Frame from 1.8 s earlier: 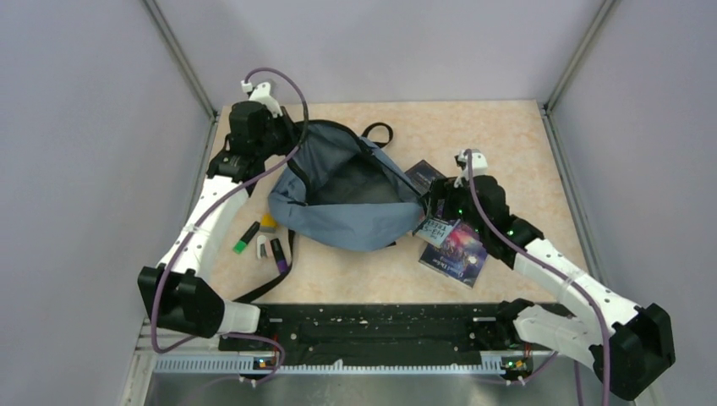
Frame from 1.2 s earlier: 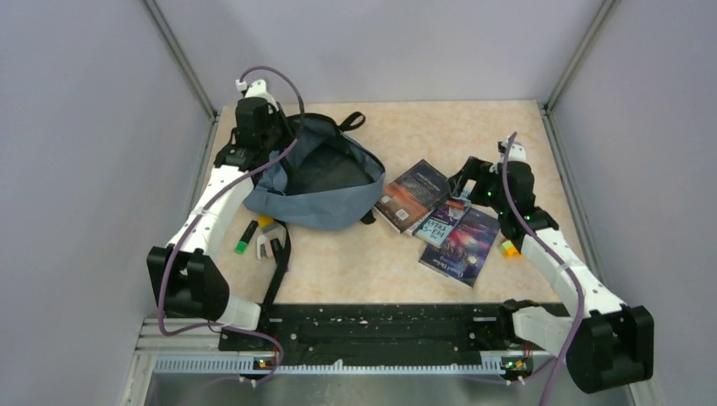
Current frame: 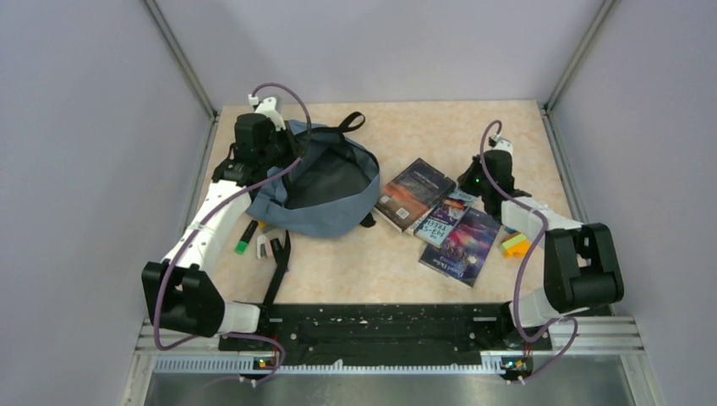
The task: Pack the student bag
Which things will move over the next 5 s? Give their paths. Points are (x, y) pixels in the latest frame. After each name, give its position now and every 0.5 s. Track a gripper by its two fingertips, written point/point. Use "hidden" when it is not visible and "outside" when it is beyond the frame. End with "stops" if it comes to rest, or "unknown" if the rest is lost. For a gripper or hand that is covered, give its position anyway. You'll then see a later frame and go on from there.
dark book with orange sunset cover: (413, 194) (413, 194) (413, 194) (414, 192) (414, 193) (410, 193) (396, 198) (388, 220) (381, 242) (374, 247) (393, 193)
robot's left gripper: (305, 149)/(305, 149) (297, 149)/(297, 149) (289, 150)/(289, 150) (291, 150)/(291, 150) (290, 151)/(290, 151) (291, 152)/(291, 152) (289, 152)/(289, 152) (290, 152)/(290, 152) (290, 152)/(290, 152) (290, 152)/(290, 152) (297, 153)/(297, 153)
robot's right gripper: (459, 179)/(459, 179) (446, 188)/(464, 192) (395, 213)/(415, 193) (390, 232)/(404, 207) (401, 215)/(403, 211) (404, 207)/(409, 202) (402, 206)/(408, 202) (381, 238)/(385, 234) (380, 243)/(388, 234) (376, 240)/(379, 236) (404, 189)/(409, 186)

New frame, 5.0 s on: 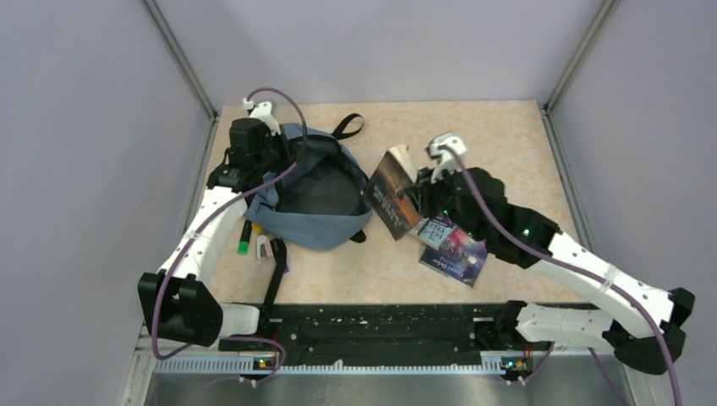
dark book with orange sunset cover: (393, 193) (364, 180) (363, 169) (359, 167) (346, 175) (336, 174) (327, 176) (320, 179) (324, 184) stops
robot's left gripper: (297, 153)/(297, 153) (304, 154)/(304, 154) (309, 154)/(309, 154) (314, 151)/(314, 151) (321, 149)/(321, 149) (320, 153)/(320, 153) (320, 153)/(320, 153) (322, 154)/(322, 154) (319, 154)/(319, 154) (314, 156)/(314, 156) (309, 157)/(309, 157)
robot's right gripper: (405, 187)/(410, 184) (379, 178)/(384, 177) (383, 180)/(387, 181) (372, 163)/(375, 165) (357, 170)/(360, 173) (346, 169)/(348, 172) (340, 172)/(342, 174) (325, 172)/(329, 174) (328, 164)/(347, 165) (375, 170)/(404, 161) (398, 213)/(422, 193)

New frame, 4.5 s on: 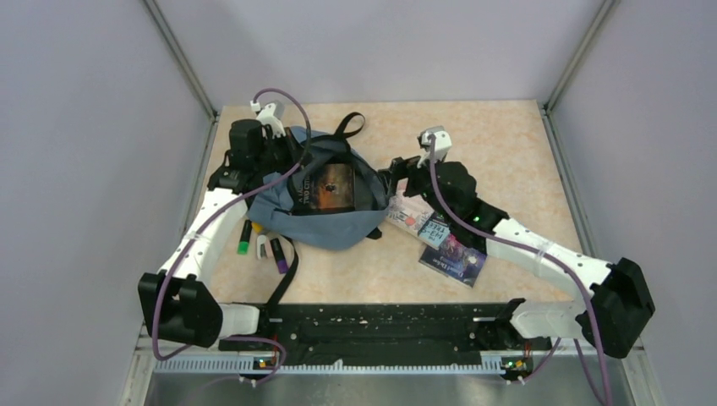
pink floral book: (419, 202) (419, 201) (419, 200) (419, 199) (421, 197) (408, 208) (401, 225) (391, 238) (388, 236) (387, 236) (394, 226)
robot's right gripper: (378, 171)/(407, 162) (398, 215)/(422, 194) (395, 234)/(411, 209) (397, 226)/(411, 204) (404, 211)/(406, 209) (416, 203)/(419, 201) (399, 222)/(402, 220) (384, 242)/(386, 240) (381, 233)/(389, 226) (381, 240)/(395, 222) (389, 237)/(393, 232)

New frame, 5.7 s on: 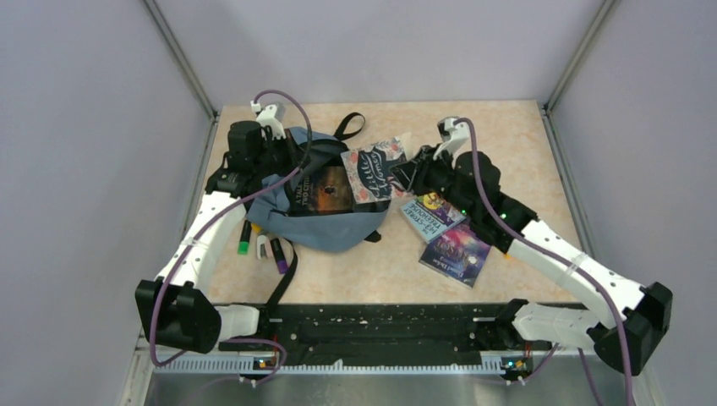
pink floral book: (376, 170) (361, 186) (356, 187) (340, 187) (325, 184) (325, 190) stops
robot's right gripper: (392, 167)/(397, 166) (369, 181)/(374, 180) (361, 186)/(366, 187) (349, 187)/(353, 188) (327, 180)/(334, 183) (330, 190)/(357, 190) (347, 180)/(376, 174) (434, 180)/(463, 185) (475, 189)/(498, 203) (470, 197)/(489, 210) (462, 193)/(477, 203)

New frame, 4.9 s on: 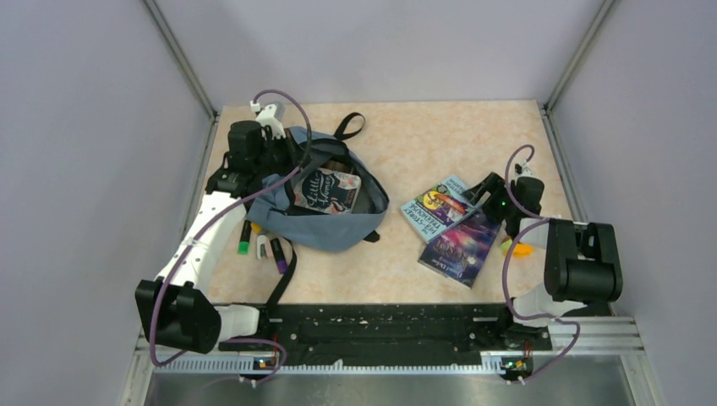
light blue illustrated book: (440, 207) (439, 207) (431, 200) (415, 195) (410, 198) (410, 201) (408, 196) (416, 185) (390, 180) (362, 175) (345, 184)
robot's right gripper: (464, 193)/(479, 205) (465, 194)/(469, 198) (459, 174)/(463, 175) (421, 178)/(426, 176) (415, 188)/(424, 183) (402, 195)/(417, 185) (400, 189)/(411, 180) (418, 176)/(422, 174) (399, 168)/(403, 167) (376, 166)/(380, 166) (359, 177)/(363, 177)

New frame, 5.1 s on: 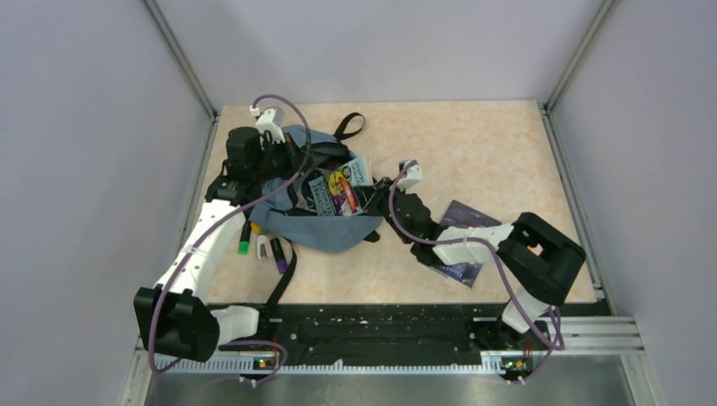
light blue illustrated book: (341, 188) (326, 188) (317, 188) (318, 190) (319, 191) (319, 192) (319, 192) hidden hidden hidden hidden
robot's left gripper: (316, 160)/(316, 160) (316, 159)/(316, 159) (315, 159)/(315, 159) (315, 160)/(315, 160) (315, 160)/(315, 160) (315, 160)/(315, 160) (313, 164)/(324, 164) (341, 176)/(370, 186) (401, 207)/(425, 215) (410, 207)/(432, 209) (410, 207)/(431, 208)
robot's right gripper: (355, 186)/(359, 186) (329, 181)/(332, 182) (322, 184)/(338, 184) (332, 176)/(356, 169) (414, 188)/(442, 189) (471, 225)/(500, 240) (472, 240)/(497, 257) (457, 233)/(480, 245) (476, 233)/(502, 250) (452, 227)/(473, 237) (465, 218)/(491, 232)

